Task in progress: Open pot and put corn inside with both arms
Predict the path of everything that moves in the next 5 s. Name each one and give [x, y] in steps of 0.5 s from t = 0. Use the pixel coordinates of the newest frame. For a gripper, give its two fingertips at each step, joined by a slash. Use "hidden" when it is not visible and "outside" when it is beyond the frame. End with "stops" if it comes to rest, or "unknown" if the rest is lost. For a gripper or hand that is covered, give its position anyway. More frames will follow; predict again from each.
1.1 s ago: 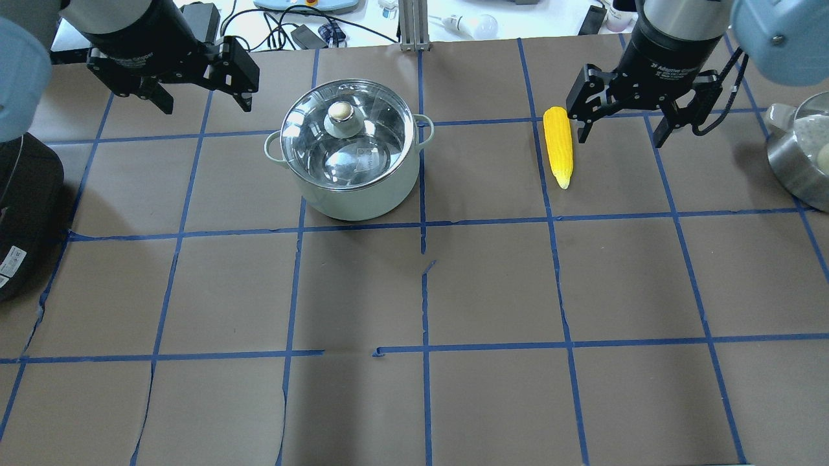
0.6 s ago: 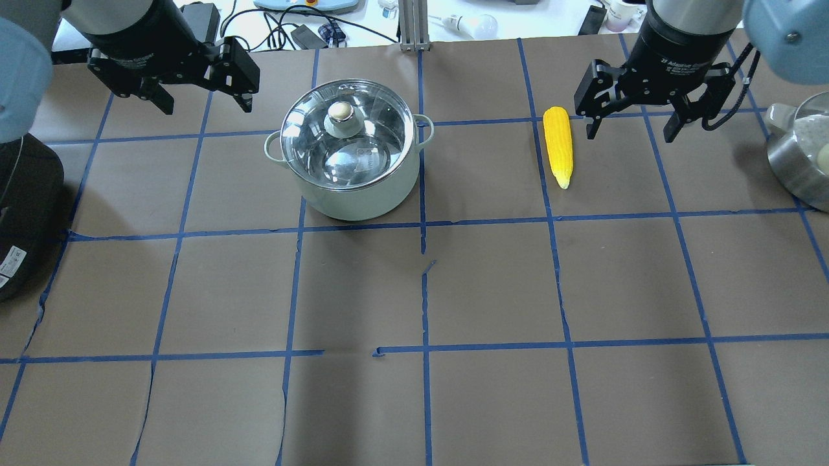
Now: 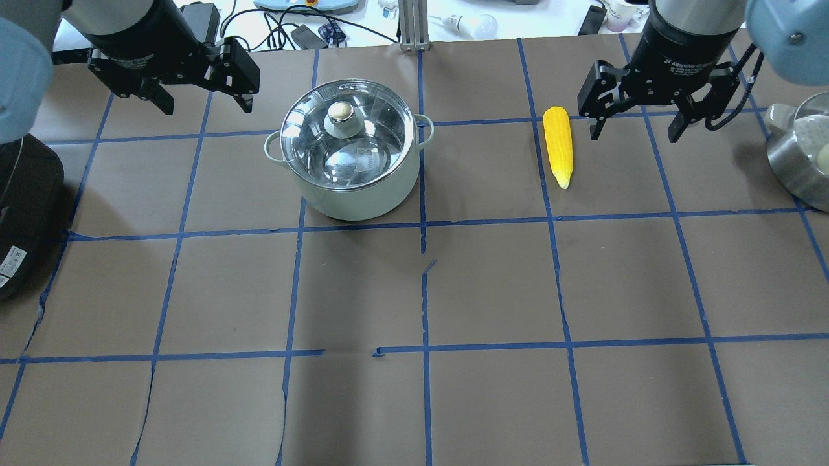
glass pot lid: [347, 132] [347, 132] [347, 132] [347, 132] [347, 132] [347, 132] [347, 132] [347, 132] [335, 131] [277, 126] [219, 121]
yellow corn cob: [558, 146] [558, 146] [558, 146] [558, 146] [558, 146] [558, 146] [558, 146] [558, 146] [559, 145] [561, 137] [564, 129]
robot's left gripper: [176, 109]/[248, 106] [177, 109]/[248, 107] [179, 109]/[250, 106] [209, 84]/[274, 77] [278, 94]/[333, 87] [309, 102]/[359, 94] [315, 109]/[362, 102] [323, 115]/[363, 109] [334, 117]/[360, 112] [315, 98]/[343, 94] [217, 89]/[244, 87]
robot's right gripper: [595, 134]/[667, 137] [592, 139]/[663, 141] [595, 139]/[666, 141] [597, 136]/[668, 139] [594, 137]/[663, 142] [576, 131]/[636, 136] [564, 129]/[615, 133] [552, 134]/[599, 139] [543, 140]/[586, 146] [545, 144]/[578, 149] [556, 127]/[577, 130]

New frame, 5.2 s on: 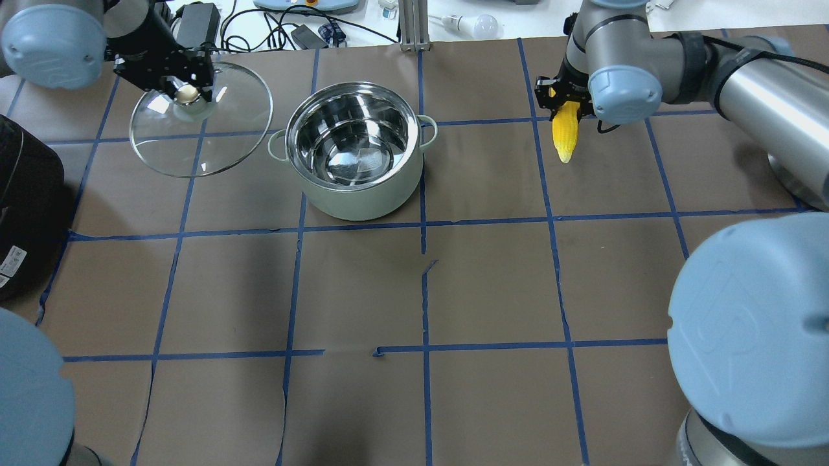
glass pot lid: [201, 119] [175, 170] [167, 202] [172, 213] [175, 215] stops
yellow corn cob: [565, 127] [481, 113] [407, 102] [357, 122] [356, 134] [359, 146] stops
robot's left gripper: [184, 99]/[211, 97] [145, 156]/[169, 154] [151, 190]/[174, 188] [156, 198]/[179, 196] [157, 202]/[181, 199] [143, 200]/[187, 195] [139, 187]/[185, 183] [160, 132]/[214, 123] [191, 96]/[260, 92] [198, 97]/[269, 91] [165, 91]/[237, 84]
robot's right gripper: [554, 116]/[576, 119] [481, 98]/[502, 102] [396, 85]/[413, 91] [357, 103]/[373, 109] [350, 117]/[369, 124] [337, 105]/[384, 119] [363, 99]/[413, 104] [458, 78]/[514, 82] [531, 130]/[592, 131] [575, 164]/[643, 162] [588, 166]/[658, 162]

